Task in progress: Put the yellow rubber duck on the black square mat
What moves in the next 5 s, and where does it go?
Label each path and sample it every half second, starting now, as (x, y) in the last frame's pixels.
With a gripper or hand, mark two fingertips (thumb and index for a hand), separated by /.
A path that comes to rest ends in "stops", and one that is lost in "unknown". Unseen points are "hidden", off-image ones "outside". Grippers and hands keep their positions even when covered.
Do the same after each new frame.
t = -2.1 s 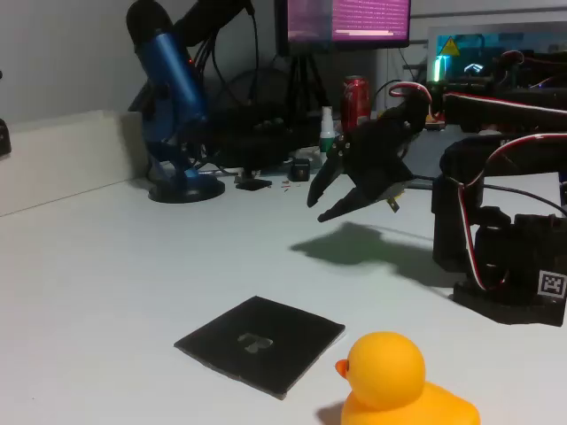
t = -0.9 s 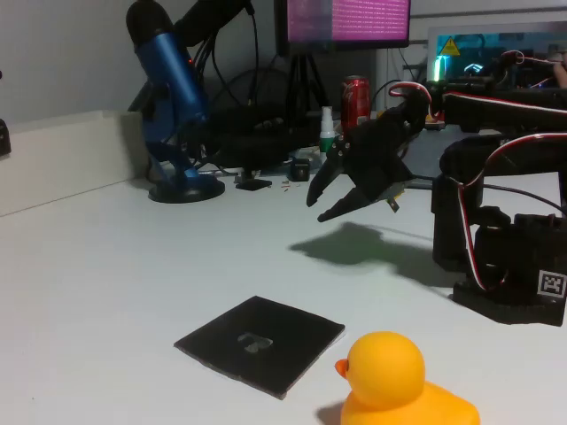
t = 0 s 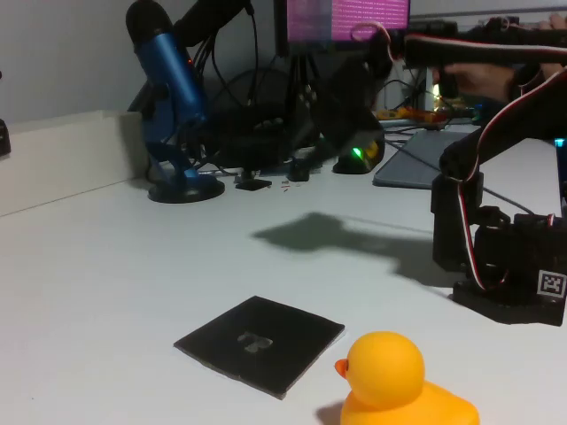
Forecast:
human hand on the left: (448, 69)/(438, 73) (445, 50)/(429, 51) (441, 31)/(421, 30) (438, 12)/(413, 9) (454, 21)/(430, 13) (472, 29)/(452, 22) (484, 40)/(467, 35) (487, 49)/(471, 43) (489, 54)/(474, 50) (492, 59)/(477, 55) (496, 61)/(481, 56)
gripper: (290, 179)/(283, 171) (250, 52)/(247, 41) (225, 35)/(222, 26) (225, 36)/(222, 26) (173, 36)/(169, 24) (149, 37)/(141, 22) (230, 135)/(217, 124) (290, 170)/(276, 164) (302, 174)/(288, 169) (315, 199)/(302, 196) (321, 205)/(311, 205)

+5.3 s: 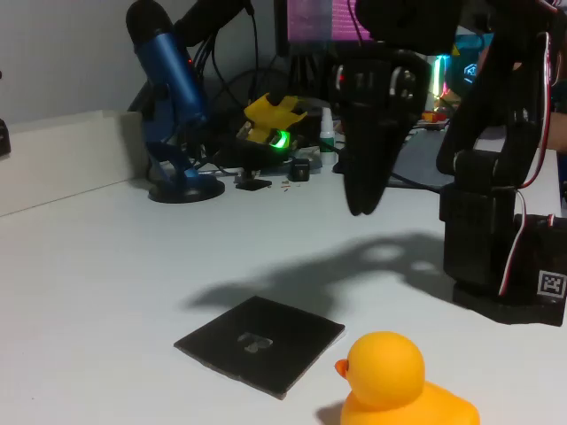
human hand on the left: (498, 62)/(484, 57) outside outside outside outside outside (480, 64)/(464, 68) outside outside outside outside
gripper: (357, 219)/(352, 219) (396, 229)/(394, 230) (397, 229)/(395, 231) (396, 231)/(389, 235) (374, 215)/(366, 205) (328, 232)/(301, 230) (310, 231)/(278, 229) (337, 269)/(308, 283) (340, 273)/(311, 288) (350, 298)/(323, 324) (365, 310)/(343, 340)

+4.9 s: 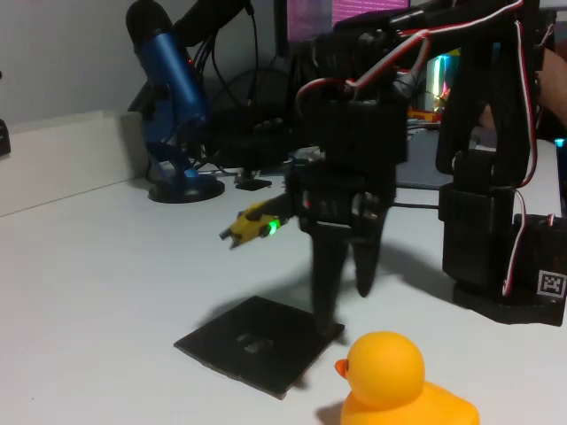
yellow rubber duck: (403, 396) (403, 396) (403, 396) (403, 396) (438, 406) (463, 414) stops
gripper: (357, 306)/(333, 335) (369, 312)/(349, 343) (369, 312)/(349, 343) (369, 311)/(349, 342) (390, 320)/(379, 354) (416, 327)/(416, 365) (390, 312)/(383, 341) (384, 299)/(376, 322) (438, 338)/(455, 373) (443, 367)/(459, 413) (442, 369)/(458, 415)

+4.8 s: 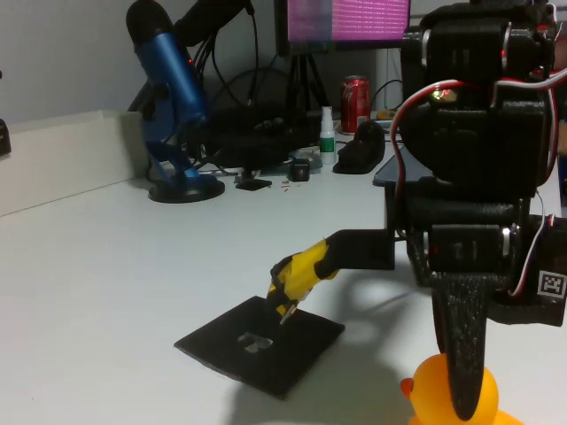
yellow rubber duck: (464, 414) (464, 414) (464, 414) (464, 411) (463, 407) (463, 406) (436, 342) (346, 275) (281, 252) (283, 239) (282, 244)
human hand on the left: outside outside outside outside outside outside outside outside (462, 60)/(446, 55) (458, 71)/(443, 68) (453, 83)/(438, 80)
gripper: (442, 367)/(458, 413) (443, 377)/outside (443, 377)/outside (443, 378)/(457, 423) (442, 378)/(452, 411) (442, 378)/(452, 410) (435, 316)/(446, 333) (333, 246)/(320, 246) (266, 221)/(238, 218) (289, 211)/(260, 213) (317, 227)/(288, 235)

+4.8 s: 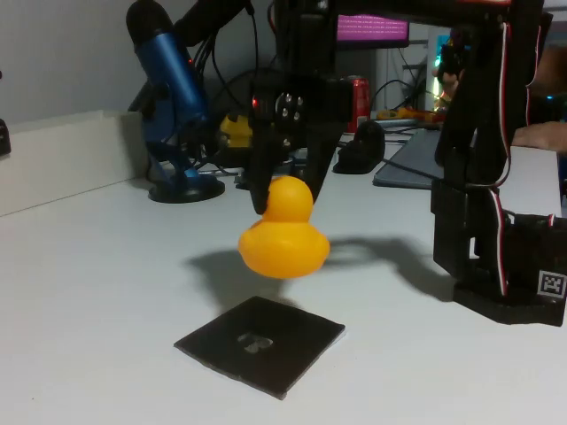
yellow rubber duck: (283, 231) (280, 263) (275, 276) (272, 282) (271, 286) (278, 296) (283, 303) stops
human hand on the left: (455, 78)/(441, 76) (449, 91)/(434, 85) (446, 96)/(431, 88) (447, 97)/(431, 90) (447, 97)/(434, 91) outside outside (457, 57)/(439, 43) (459, 46)/(446, 32) (461, 58)/(454, 45) (460, 90)/(452, 82)
gripper: (297, 212)/(267, 216) (289, 236)/(259, 240) (288, 257)/(258, 264) (281, 258)/(251, 264) (284, 263)/(254, 271) (301, 273)/(264, 285) (300, 263)/(259, 274) (280, 195)/(238, 183) (278, 132)/(244, 108) (308, 114)/(299, 102) (315, 174)/(310, 166)

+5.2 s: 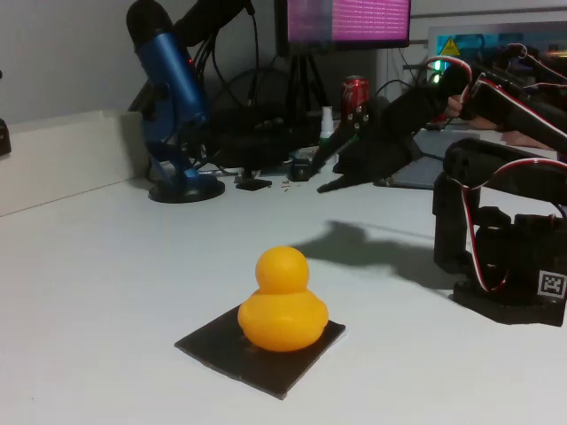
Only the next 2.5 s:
gripper: (317, 189)/(312, 181) (317, 193)/(312, 185) (318, 197)/(313, 189) (321, 208)/(315, 200) (325, 222)/(319, 215) (325, 222)/(319, 215)

